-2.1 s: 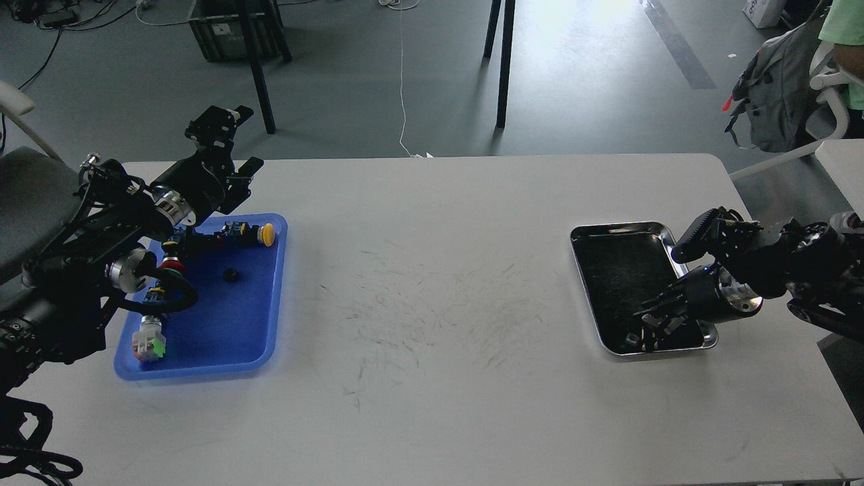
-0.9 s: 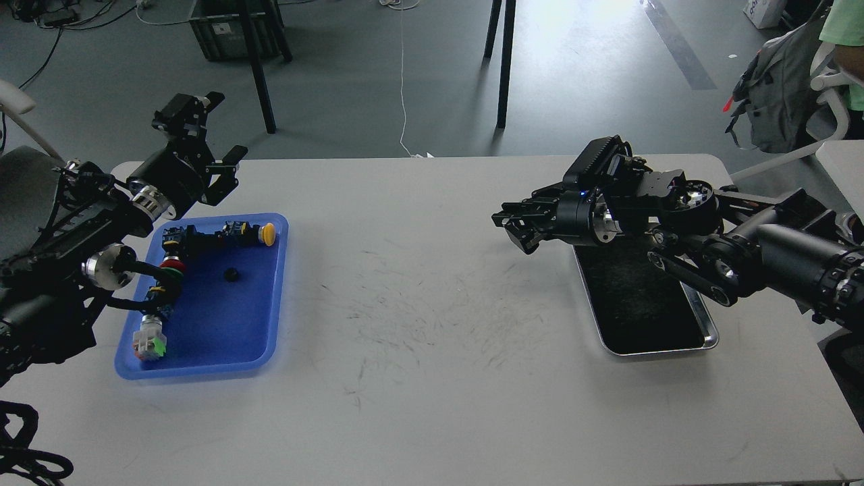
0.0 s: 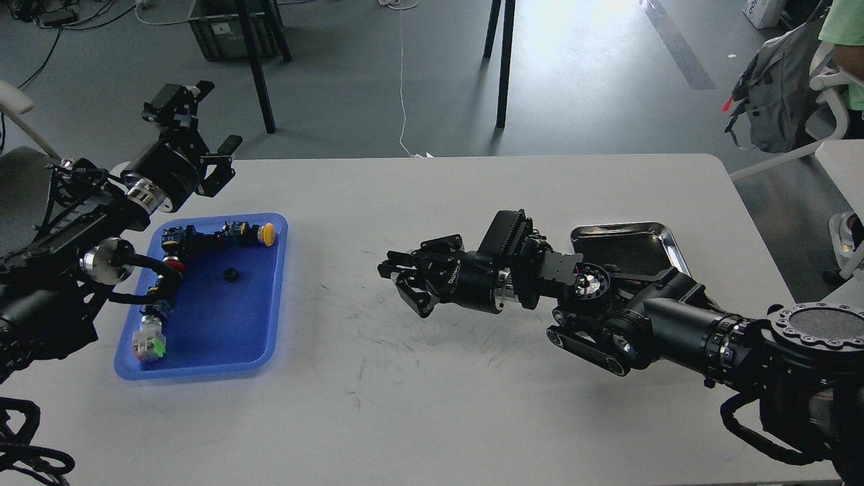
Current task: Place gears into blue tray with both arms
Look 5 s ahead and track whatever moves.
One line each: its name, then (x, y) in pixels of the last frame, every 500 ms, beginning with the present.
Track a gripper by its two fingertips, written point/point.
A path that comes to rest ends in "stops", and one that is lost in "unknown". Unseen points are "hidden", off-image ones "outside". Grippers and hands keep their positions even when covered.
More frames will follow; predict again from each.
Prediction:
small black gear: (385, 269) (393, 294) (404, 306) (405, 314) (402, 317) (401, 324) (395, 323) stops
robot's left gripper: (207, 87)/(236, 136) (180, 79)/(213, 129) (126, 65)/(170, 116) (134, 70)/(175, 121) (135, 70)/(176, 120) (135, 70)/(176, 120) (134, 70)/(176, 120) (165, 71)/(205, 121) (202, 61)/(239, 112) (222, 37)/(252, 92) (314, 62)/(330, 116)
robot's right gripper: (387, 267)/(387, 266) (394, 292)/(395, 291) (405, 305)/(406, 305) (405, 313)/(406, 313) (402, 319)/(402, 318) (399, 335)/(411, 311) (391, 303)/(410, 274) (382, 170)/(416, 154) (501, 57)/(532, 73) (639, 11)/(654, 51) (659, 49)/(668, 94)

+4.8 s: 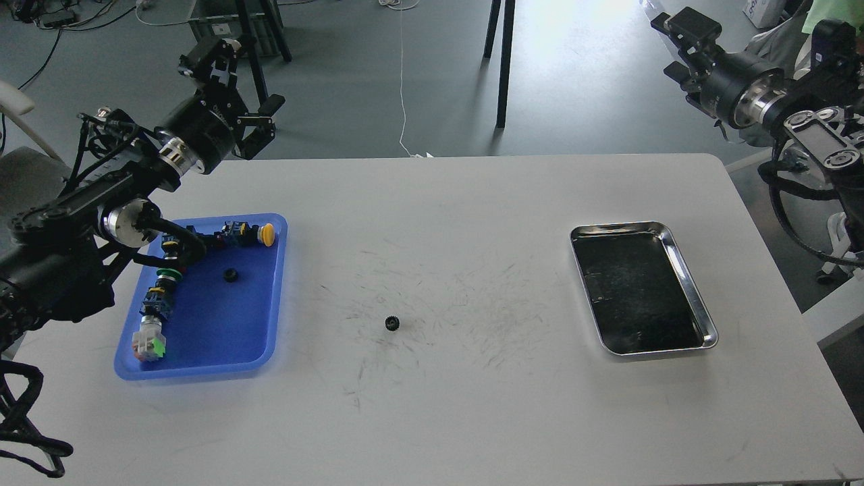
robot's left gripper: (258, 43)/(284, 98) (391, 111)/(386, 156) (379, 115)/(372, 157) (306, 43)/(310, 92) (236, 16)/(262, 73) (347, 100)/(348, 149) (348, 116)/(336, 161) (356, 99)/(344, 144) (408, 166)/(377, 190) (441, 280)/(405, 277) (444, 318)/(415, 295)
robot's right gripper: (659, 26)/(670, 71) (694, 36)/(680, 87) (688, 45)/(673, 96) (687, 55)/(673, 105) (690, 50)/(675, 101) (691, 54)/(676, 104) (694, 54)/(679, 104) (691, 63)/(677, 112) (710, 63)/(692, 112) (735, 81)/(707, 128) (731, 88)/(704, 135)

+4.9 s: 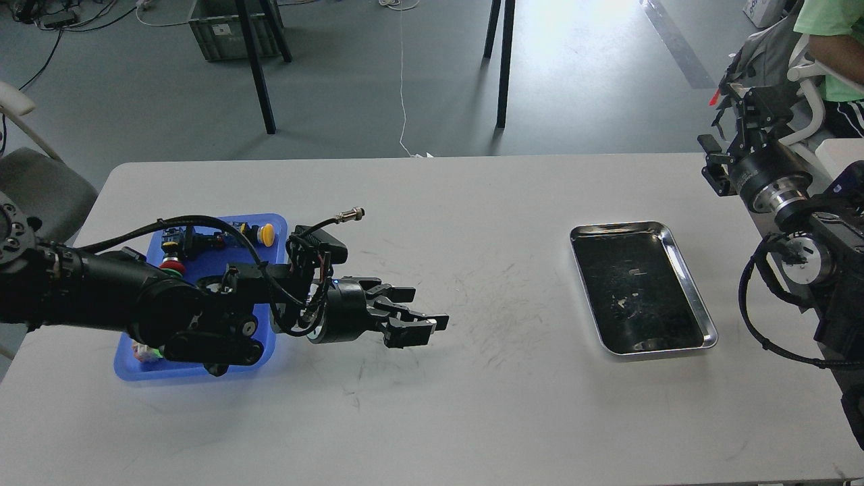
small black gear: hidden hidden (391, 323) (391, 323) (391, 323) (391, 323) (395, 328) (325, 314) (254, 300) (228, 309) (227, 308)
robot's left gripper: (446, 316)/(416, 295) (429, 317)/(407, 293) (415, 336)/(399, 307) (405, 335)/(390, 309) (401, 332)/(390, 313) (397, 331)/(390, 320) (398, 333)/(395, 327) (360, 293)/(356, 286) (249, 285)/(244, 279) (233, 308)/(227, 302) (235, 309)/(217, 293)

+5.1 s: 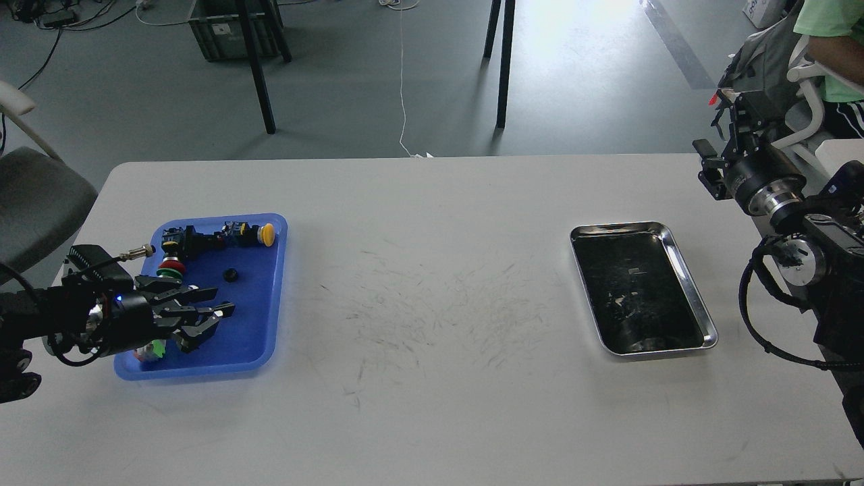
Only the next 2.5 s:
robot's left gripper: (233, 310)/(213, 292) (238, 217)/(196, 192) (246, 39)/(214, 62) outside/(295, 44) (316, 17)/(325, 72) (289, 46)/(307, 98)
robot's right gripper: (723, 93)/(699, 140) (723, 93)/(699, 140) (724, 88)/(700, 136) (733, 42)/(706, 93) (734, 4)/(699, 60) (735, 7)/(697, 63)

